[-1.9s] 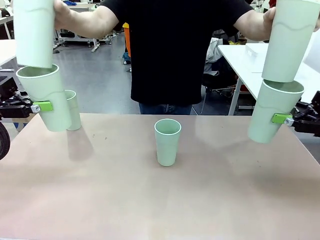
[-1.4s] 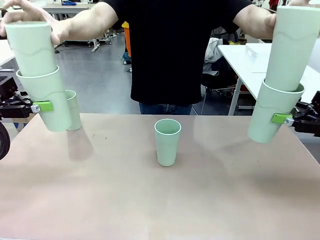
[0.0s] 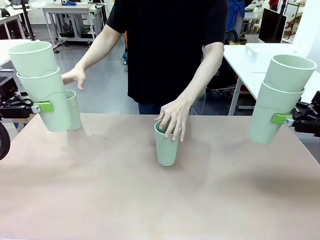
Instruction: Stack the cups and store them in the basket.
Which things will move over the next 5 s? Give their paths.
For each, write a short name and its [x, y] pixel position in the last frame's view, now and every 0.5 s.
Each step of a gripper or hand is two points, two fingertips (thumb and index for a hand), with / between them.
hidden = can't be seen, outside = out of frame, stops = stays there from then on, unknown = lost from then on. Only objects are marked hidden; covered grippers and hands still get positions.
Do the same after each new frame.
light green cup: [69, 110] [55, 69] [41, 27] [29, 6] [22, 7] [26, 34] [29, 49] [30, 55] stops
light green cup: [167, 142] [192, 93] [216, 44] [259, 26] [302, 31] [299, 50] [296, 63] [294, 68] stops
hand on the left: [81, 89]/[60, 86] [68, 53]/[45, 51] [55, 16]/[30, 15] [47, 2]/[17, 1] [42, 3]/[6, 2] [43, 7]/[1, 11] [49, 32]/[0, 17] [60, 34]/[45, 35] [107, 82]/[103, 84] [131, 108]/[126, 108] [134, 110]/[129, 111]
hand on the right: [156, 119]/[161, 129] [189, 71]/[198, 79] [222, 22]/[235, 30] [255, 4]/[279, 6] [281, 10]/[317, 2] [281, 31]/[318, 6] [276, 45]/[319, 19] [269, 61]/[290, 44] [234, 95]/[240, 91] [210, 110]/[214, 110] [200, 108]/[202, 108]

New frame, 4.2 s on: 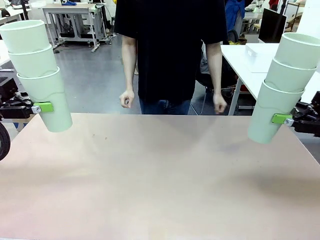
hand on the left: [130, 106]/[125, 106] [132, 109]/[127, 109] [135, 111]/[130, 112] [136, 110]/[132, 112] [137, 108]/[133, 110] [141, 109]/[136, 111] [150, 111]/[145, 113] [168, 108]/[164, 110] [192, 100]/[188, 102] [215, 89]/[212, 91] [217, 89]/[213, 91]
hand on the right: [217, 111]/[221, 112] [206, 109]/[209, 109] [196, 107]/[198, 107] [193, 107]/[195, 108] [192, 107]/[195, 109] [190, 103]/[193, 104] [190, 92]/[192, 93] [190, 85]/[191, 86] outside outside [229, 50]/[230, 55]

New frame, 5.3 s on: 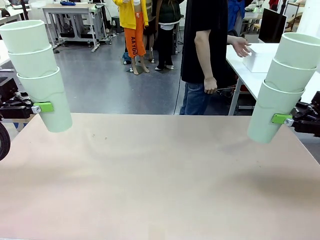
white plastic basket: [270, 58] [271, 58] [256, 46] [246, 40] [242, 41] [242, 43] [236, 53] [209, 70] [195, 74] [173, 80] [163, 86]
hand on the left: [215, 89]/[212, 92] [217, 89]/[214, 92] [266, 46]/[272, 52] [250, 35]/[255, 44] [243, 33]/[247, 42] [237, 35]/[241, 44] [220, 43]/[223, 53] [173, 55]/[171, 64] [151, 56]/[149, 66] [122, 52]/[123, 66] [103, 51]/[107, 70]
hand on the right: [250, 44]/[250, 52] [249, 46]/[247, 50] [237, 33]/[239, 35] [234, 23]/[235, 27] [236, 23]/[237, 28] [243, 25]/[244, 31] [250, 33]/[248, 40] [238, 49]/[233, 56] [231, 53]/[226, 63] [227, 54]/[222, 68] [227, 57]/[222, 74]

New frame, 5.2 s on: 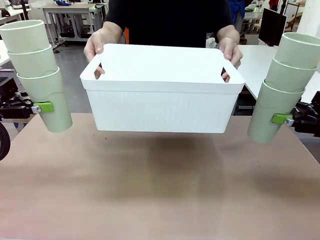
light green cup: [47, 98] [47, 98] [47, 98] [47, 98] [47, 98] [46, 94] [44, 91] [41, 71] [59, 62] [78, 57] [101, 60]
light green cup: [39, 77] [39, 77] [39, 77] [39, 77] [39, 77] [38, 72] [38, 68] [39, 46] [67, 37] [92, 38] [118, 45]
light green cup: [30, 55] [30, 55] [30, 55] [30, 55] [30, 55] [31, 49] [31, 44] [37, 20] [76, 12] [106, 17] [137, 29]
white plastic basket: [162, 89] [164, 94] [159, 100] [162, 101] [165, 106] [164, 107] [164, 107] [166, 112] [165, 115] [165, 119] [165, 121]
hand on the left: [99, 52]/[103, 73] [100, 58]/[105, 78] [98, 64]/[102, 83] [98, 67]/[103, 86] [100, 81]/[107, 98] [100, 82]/[106, 99] [99, 83]/[106, 100] [98, 86]/[106, 104] [98, 89]/[105, 107] [98, 93]/[105, 112] [99, 96]/[107, 115]
hand on the right: [228, 58]/[223, 76] [226, 63]/[222, 81] [226, 68]/[221, 86] [227, 67]/[223, 86] [228, 65]/[225, 83] [228, 67]/[225, 85] [227, 68]/[225, 87] [230, 73]/[226, 91] [230, 76]/[226, 94] [227, 81]/[224, 99] [226, 85]/[223, 103]
robot's left gripper: [53, 107]/[65, 93] [53, 107]/[65, 93] [53, 107]/[65, 93] [53, 107]/[65, 93] [53, 107]/[65, 93] [54, 108]/[65, 94] [50, 99]/[61, 86] [48, 81]/[59, 68] [67, 74]/[75, 61] [79, 65]/[84, 51] [111, 77]/[111, 62]

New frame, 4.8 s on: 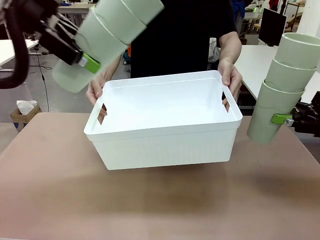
light green cup: [90, 55] [117, 68] [137, 80] [142, 94] [145, 104] [148, 110] [151, 117] [150, 126] [147, 136] [145, 140] [144, 136]
light green cup: [106, 38] [136, 55] [157, 72] [161, 89] [164, 100] [167, 107] [169, 113] [168, 122] [165, 132] [164, 137] [164, 135]
light green cup: [125, 20] [156, 42] [177, 63] [180, 84] [182, 97] [185, 103] [187, 110] [186, 119] [184, 129] [183, 134] [182, 133]
hand on the left: [98, 95]/[106, 114] [100, 98]/[107, 115] [102, 98]/[109, 116] [104, 97]/[111, 116] [105, 96]/[111, 115] [105, 96]/[110, 114] [105, 95]/[110, 113] [106, 96]/[112, 114] [107, 98]/[113, 115] [108, 95]/[114, 112] [106, 89]/[112, 106]
robot's left gripper: [97, 69]/[98, 55] [127, 87]/[126, 72] [145, 97]/[143, 82] [149, 111]/[146, 96] [152, 124]/[150, 110] [158, 128]/[155, 114] [159, 128]/[155, 113] [160, 124]/[157, 109] [163, 102]/[162, 87] [134, 54]/[141, 47] [44, 46]/[67, 38]

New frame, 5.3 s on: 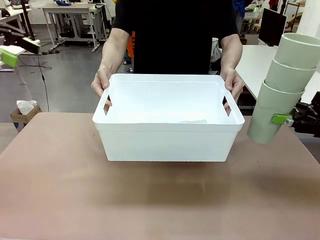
light green cup: [144, 134] [144, 134] [145, 133] [145, 132] [147, 130] [154, 133] [160, 135] stops
light green cup: [163, 134] [163, 133] [164, 133] [164, 133] [166, 134] [173, 136] [179, 139] stops
light green cup: [182, 133] [182, 133] [183, 133] [183, 135] [185, 138] [192, 141] [198, 143] stops
light green cup: [274, 110] [274, 110] [274, 110] [274, 110] [274, 110] [287, 98] [302, 83] [296, 53] [268, 37] [244, 27] [247, 28]
light green cup: [284, 89] [284, 89] [284, 89] [284, 89] [284, 89] [295, 76] [307, 60] [293, 27] [258, 14] [229, 7] [234, 7]
light green cup: [294, 68] [294, 68] [294, 68] [294, 68] [294, 68] [303, 54] [312, 35] hidden hidden hidden hidden
hand on the left: [106, 87]/[111, 104] [106, 86]/[112, 104] [107, 84]/[112, 102] [107, 80]/[111, 99] [106, 74]/[110, 94] stops
hand on the right: [229, 89]/[225, 106] [229, 89]/[225, 106] [229, 90]/[225, 107] [229, 94]/[225, 110] [227, 98]/[222, 114] stops
robot's left gripper: [17, 64]/[39, 51] [16, 72]/[35, 56] stops
robot's right gripper: [262, 103]/[272, 117] [262, 103]/[272, 117] [262, 103]/[272, 117] [262, 103]/[272, 117] [262, 103]/[272, 117] [266, 101]/[277, 115] [292, 77]/[306, 86] [289, 46]/[303, 51] [255, 34]/[265, 36] [234, 28]/[242, 28] [239, 29]/[246, 29]

